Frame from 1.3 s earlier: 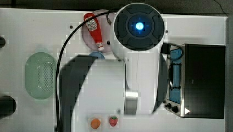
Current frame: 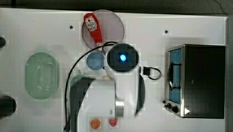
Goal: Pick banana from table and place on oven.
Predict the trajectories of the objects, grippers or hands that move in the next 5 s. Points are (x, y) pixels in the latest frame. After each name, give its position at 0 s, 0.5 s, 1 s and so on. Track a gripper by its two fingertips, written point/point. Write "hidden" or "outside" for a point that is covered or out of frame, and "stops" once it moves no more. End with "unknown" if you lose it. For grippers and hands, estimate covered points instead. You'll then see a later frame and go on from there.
peeled toy banana: (115, 75) (115, 75) (115, 75) (115, 75) (115, 73) (117, 65) (131, 55) (167, 64) hidden hidden hidden
gripper: (125, 84)/(112, 68) (125, 83)/(114, 71) (122, 79)/(113, 66) (116, 91)/(109, 80) (115, 80)/(112, 76) (114, 74)/(111, 70) (127, 65)/(123, 58) (165, 67)/(161, 59) (210, 86)/(206, 80) (222, 93)/(212, 82) (219, 85)/(201, 73)

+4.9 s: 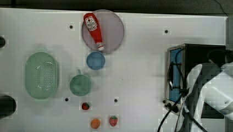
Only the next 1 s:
gripper: (221, 87)/(204, 73) (216, 89)/(195, 75) (176, 70)/(156, 49)

